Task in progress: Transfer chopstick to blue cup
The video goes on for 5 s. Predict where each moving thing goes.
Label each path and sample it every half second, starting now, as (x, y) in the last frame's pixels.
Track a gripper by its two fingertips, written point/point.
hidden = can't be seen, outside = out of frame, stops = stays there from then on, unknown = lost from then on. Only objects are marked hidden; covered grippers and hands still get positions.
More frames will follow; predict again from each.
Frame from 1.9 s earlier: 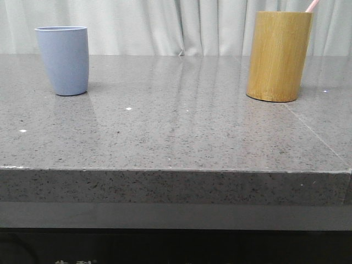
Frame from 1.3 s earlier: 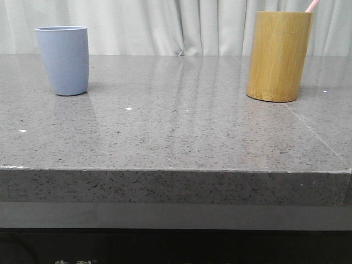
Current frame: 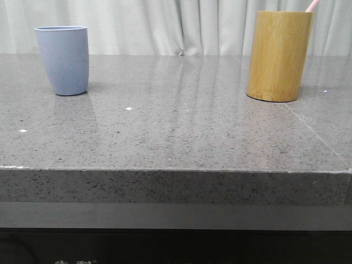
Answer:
blue cup: (65, 60) (65, 60) (65, 60) (65, 60) (65, 60) (79, 54) (101, 44) (125, 36) (158, 48) (161, 59) (162, 63)
black gripper: outside outside outside outside (4, 20)/(43, 21) (25, 20)/(57, 20) (60, 19)/(80, 18) (96, 19)/(103, 17) (131, 30)/(140, 29) (136, 40)/(147, 39) (132, 26)/(163, 29)

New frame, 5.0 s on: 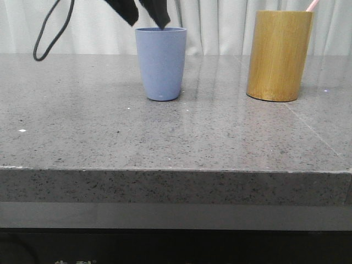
pink chopstick: (303, 21) (303, 21) (303, 21) (303, 21) (302, 20) (300, 19) (300, 19) hidden hidden (162, 15) (143, 26)

